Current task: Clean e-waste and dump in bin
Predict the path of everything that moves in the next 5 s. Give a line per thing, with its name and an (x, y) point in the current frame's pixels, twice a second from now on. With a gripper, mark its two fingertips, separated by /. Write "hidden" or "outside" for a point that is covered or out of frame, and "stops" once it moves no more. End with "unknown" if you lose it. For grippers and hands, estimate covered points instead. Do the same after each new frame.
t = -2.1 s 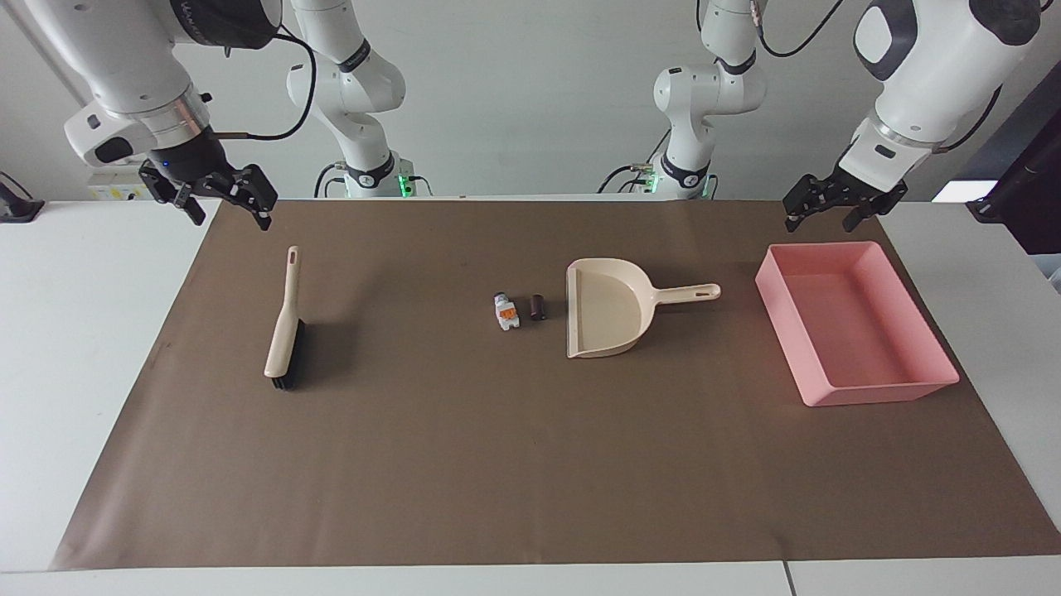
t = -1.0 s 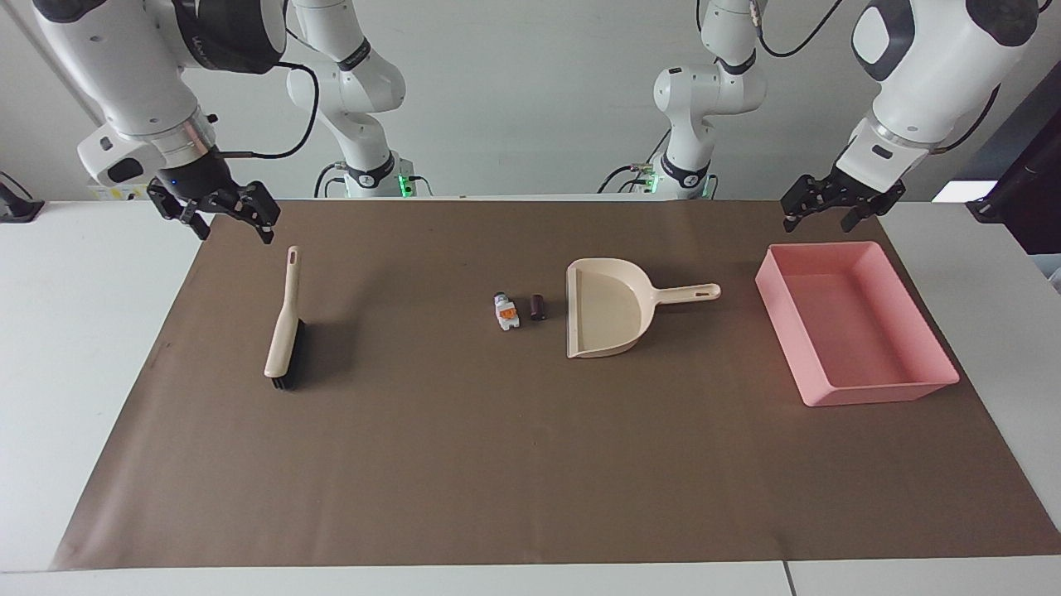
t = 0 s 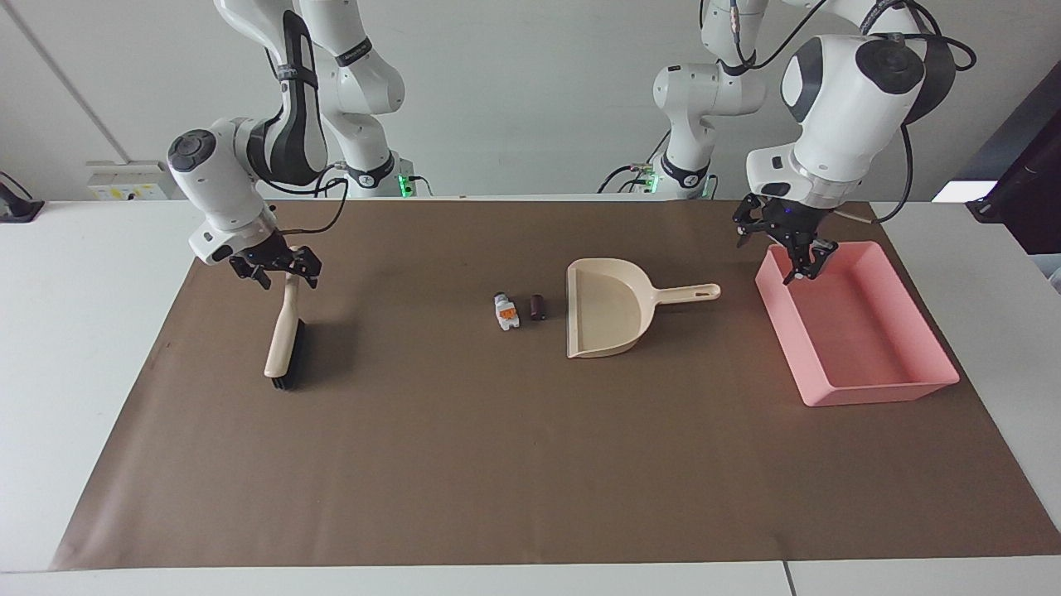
beige hand brush: (285, 328) (285, 328) (285, 328) (286, 327) (318, 319) (408, 299) (467, 284) (501, 279) (559, 268) (557, 264) (473, 256)
beige dustpan: (617, 306) (617, 306) (617, 306) (617, 306) (618, 306) (620, 302) (613, 296) (598, 300) (595, 300) (594, 306) (614, 307)
white and orange electronic part: (506, 311) (506, 311) (506, 311) (506, 311) (506, 311) (506, 311) (506, 311) (522, 309) (579, 298) (586, 304) (603, 306)
dark cylindrical capacitor: (537, 306) (537, 306) (537, 306) (537, 306) (537, 306) (537, 306) (537, 306) (553, 304) (615, 293) (612, 301) (631, 305)
robot's left gripper: (745, 246)/(789, 279) (700, 273)/(722, 309) (679, 278)/(691, 312) (673, 279)/(683, 312) (671, 290)/(676, 307) (682, 284)/(686, 296) (668, 278)/(671, 290) (652, 281)/(655, 293) (652, 285)/(654, 297) (651, 294)/(654, 306) (667, 302)/(669, 314)
robot's right gripper: (269, 287)/(313, 286) (265, 288)/(308, 285) (272, 290)/(308, 286) (290, 291)/(302, 290) (307, 283)/(319, 283) (420, 255)/(432, 256) (460, 247)/(472, 247) (486, 247)/(497, 246) (548, 233)/(558, 231) (552, 226)/(563, 224) (479, 213)/(491, 212)

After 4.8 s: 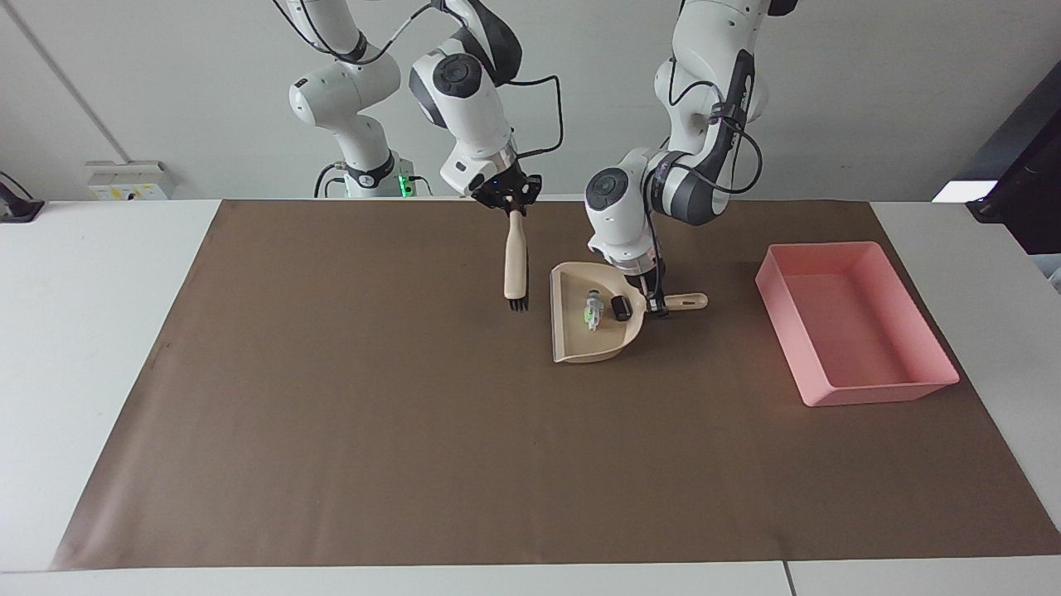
beige hand brush: (516, 253) (400, 261) (286, 299) (271, 330) stops
beige dustpan: (603, 311) (634, 301) (723, 287) (808, 283) (872, 290) (914, 299) (939, 301) (938, 299) (949, 292) (947, 286) (965, 282)
white and orange electronic part: (594, 310) (621, 301) (711, 287) (800, 283) (864, 290) (906, 299) (918, 303) (827, 343) hidden hidden hidden
dark cylindrical capacitor: (620, 308) (650, 300) (738, 290) (823, 284) (887, 288) (932, 294) (937, 298) (843, 334) (838, 348) stops
robot's left gripper: (659, 302)/(661, 314) (692, 298)/(694, 311) (789, 288)/(792, 303) (890, 274)/(897, 288) (947, 280)/(955, 295) (994, 284)/(1002, 299) (1031, 271)/(1039, 287) (1028, 259)/(1036, 274) (1044, 246)/(1053, 262) (1040, 229)/(1049, 245) outside
robot's right gripper: (516, 216)/(528, 215) (401, 215)/(414, 215) (286, 254)/(298, 253) (273, 291)/(285, 290) (276, 294)/(288, 294) (277, 295)/(289, 294) (268, 292)/(297, 290) (240, 287)/(290, 283) (274, 270)/(328, 273) (224, 211)/(285, 217) (198, 206)/(257, 216)

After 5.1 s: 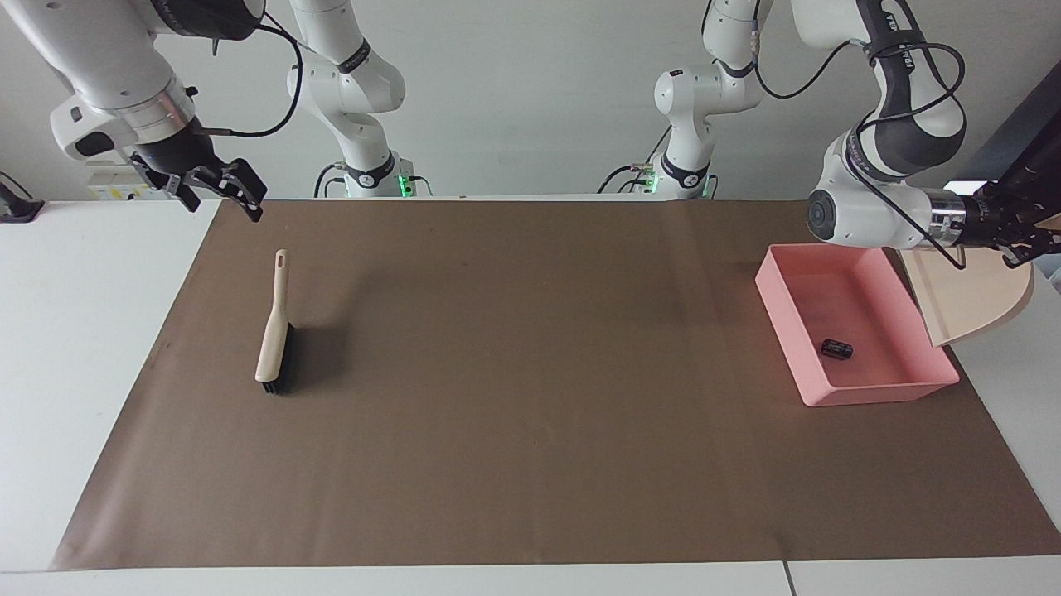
beige dustpan: (970, 281) (953, 274) (877, 278) (737, 301) (645, 311) (630, 316) stops
robot's left gripper: outside (1059, 211)/outside (959, 239)/(969, 254) (806, 285)/(809, 300) (702, 297)/(705, 311) (689, 302)/(692, 315) (690, 297)/(695, 317) (722, 278)/(759, 303) (756, 277)/(806, 287) (817, 247)/(873, 250) (830, 234)/(888, 236)

